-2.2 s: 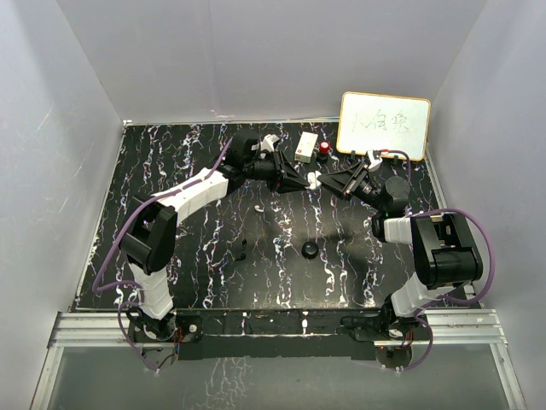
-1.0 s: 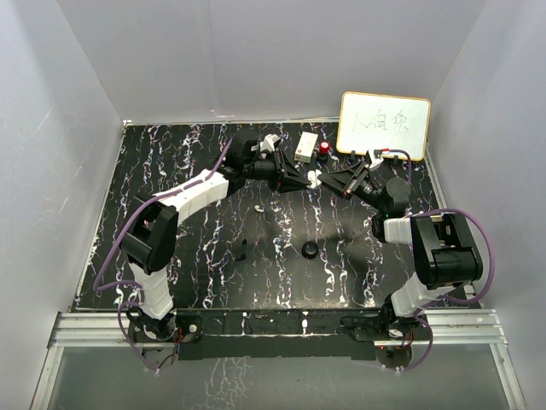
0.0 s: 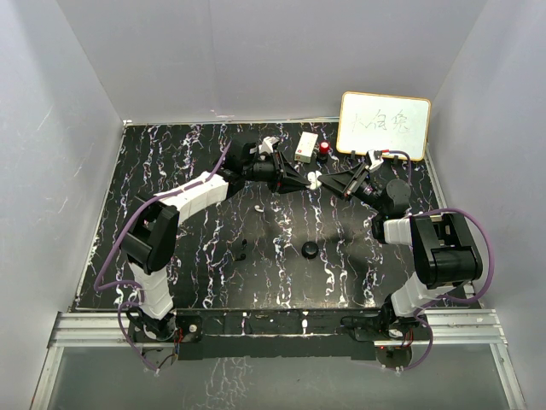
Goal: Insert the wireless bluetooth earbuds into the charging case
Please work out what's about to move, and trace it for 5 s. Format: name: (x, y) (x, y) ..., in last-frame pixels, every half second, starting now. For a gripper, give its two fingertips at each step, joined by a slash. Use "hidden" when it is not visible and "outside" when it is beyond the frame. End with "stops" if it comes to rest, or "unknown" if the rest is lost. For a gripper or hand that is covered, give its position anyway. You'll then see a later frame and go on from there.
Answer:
white charging case: (314, 179) (314, 179) (314, 179) (314, 179) (314, 179) (314, 179) (316, 178) (333, 177) (348, 176) (357, 176) (357, 177)
white earbud: (311, 186) (311, 186) (311, 185) (311, 185) (311, 185) (321, 210) (328, 231) (328, 230) (328, 229) (328, 229) hidden
robot's left gripper: (308, 187)/(310, 184) (308, 187)/(310, 184) (308, 186)/(310, 182) (307, 187)/(309, 182) (306, 188)/(309, 181) (305, 188)/(308, 180) (299, 196)/(303, 188) (284, 212)/(292, 208) (293, 221)/(309, 221) (307, 230)/(324, 234) (311, 225)/(327, 230)
robot's right gripper: (319, 177)/(318, 178) (319, 176)/(318, 178) (319, 176)/(319, 178) (319, 176)/(318, 178) (319, 176)/(318, 178) (319, 176)/(318, 177) (321, 175)/(320, 177) (337, 174)/(338, 177) (352, 173)/(353, 175) (360, 173)/(362, 175) (360, 174)/(362, 176)

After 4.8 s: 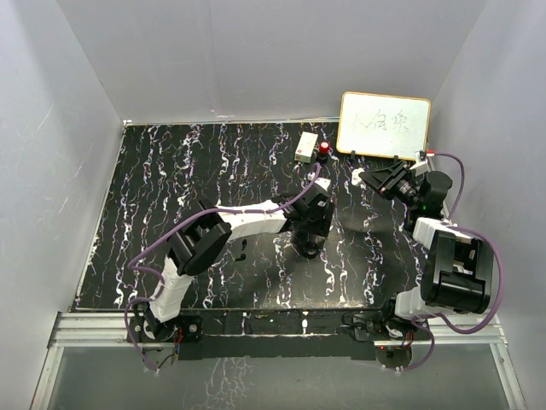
robot's left gripper: (310, 227)/(327, 231) (310, 224)/(326, 229) (307, 221)/(323, 227) (304, 218)/(319, 223) (303, 218)/(317, 222) (305, 218)/(319, 223) (307, 217)/(321, 221) (310, 215)/(324, 219) (304, 213)/(320, 215) (313, 217)/(330, 218) (315, 219)/(331, 219)

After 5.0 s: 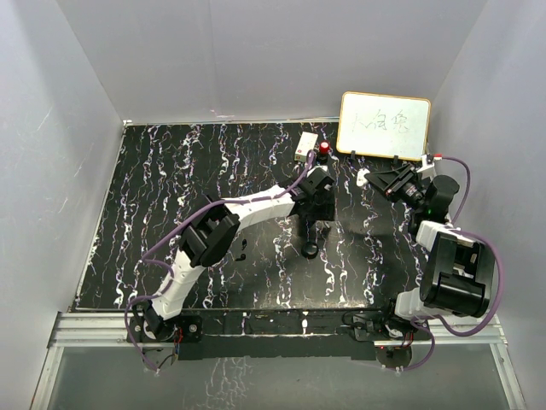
white charging case: (363, 178) (363, 178) (364, 179) (364, 180) (365, 181) (365, 181) (365, 181) (365, 180) (365, 180) (356, 182) (334, 186)
robot's left gripper: (315, 219)/(331, 219) (316, 219)/(332, 219) (321, 220)/(337, 220) (325, 221)/(341, 221) (323, 221)/(339, 222) (321, 220)/(331, 221) (321, 220)/(329, 221) (322, 220)/(327, 221) (322, 220)/(325, 221) (298, 209)/(302, 209) (296, 187)/(299, 188)
robot's right gripper: (366, 175)/(367, 177) (367, 176)/(368, 179) (368, 176)/(369, 179) (369, 177)/(370, 179) (368, 178)/(369, 181) (369, 178)/(370, 181) (369, 177)/(370, 180) (370, 176)/(370, 179) (369, 176)/(370, 179) (361, 179)/(362, 181) (333, 183)/(334, 186)

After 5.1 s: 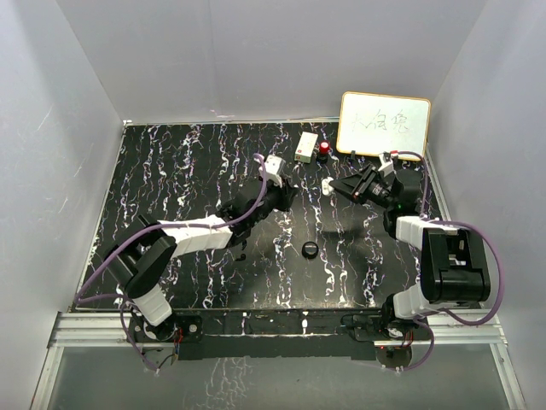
white charging case: (328, 186) (319, 189) (311, 190) (307, 188) (306, 188) (306, 187) (306, 189) (306, 190) (306, 189) (307, 188) (310, 184)
white earbud: hidden hidden (295, 185) (298, 189) (300, 182) (301, 181) (302, 178) stops
robot's left gripper: (295, 187)/(298, 188) (294, 172)/(297, 174) (296, 186)/(297, 188) (299, 188)/(300, 191) (301, 181)/(302, 184) (302, 180)/(303, 184) (303, 177)/(304, 181) stops
robot's right gripper: (330, 183)/(331, 185) (316, 187)/(317, 190) (314, 186)/(315, 189) (311, 184)/(312, 187) (310, 183)/(310, 186) (310, 182)/(310, 185) (310, 186)/(310, 189) (310, 186)/(310, 189) (311, 186)/(310, 188) (311, 184)/(311, 187) (315, 181)/(315, 183)

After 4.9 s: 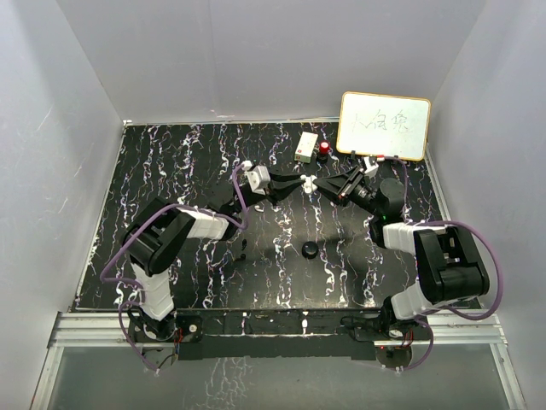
white earbud: (304, 178) (307, 176) (309, 174) (311, 174) (313, 175) stops
robot's left gripper: (304, 176)/(306, 179) (307, 172)/(309, 176) (309, 173)/(312, 176) (311, 172)/(314, 175) (314, 174)/(317, 177) (314, 176)/(317, 179) (315, 177)/(318, 180) (314, 175)/(317, 178) (314, 175)/(317, 178) (313, 174)/(318, 180) (309, 173)/(317, 181)

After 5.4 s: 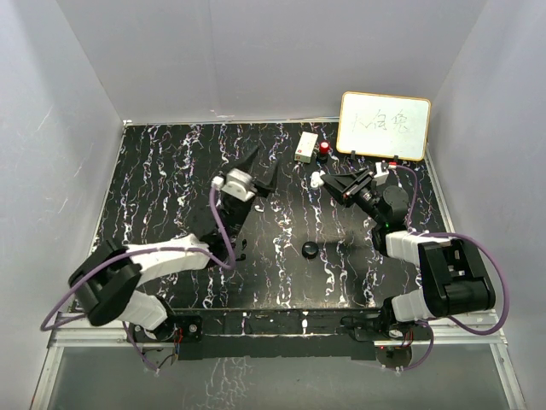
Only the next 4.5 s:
white charging case: (317, 179) (316, 184) (315, 188) (315, 189) stops
white earbud: (316, 177) (314, 181) (313, 186) (313, 186) stops
robot's left gripper: (261, 146)/(280, 155) (245, 174)/(265, 170) (251, 206)/(269, 201) (249, 209)/(264, 206) (249, 210)/(263, 207) (251, 208)/(261, 206) (256, 206)/(263, 205) stops
robot's right gripper: (322, 176)/(322, 179) (319, 182)/(319, 185) (318, 185)/(319, 188) stops

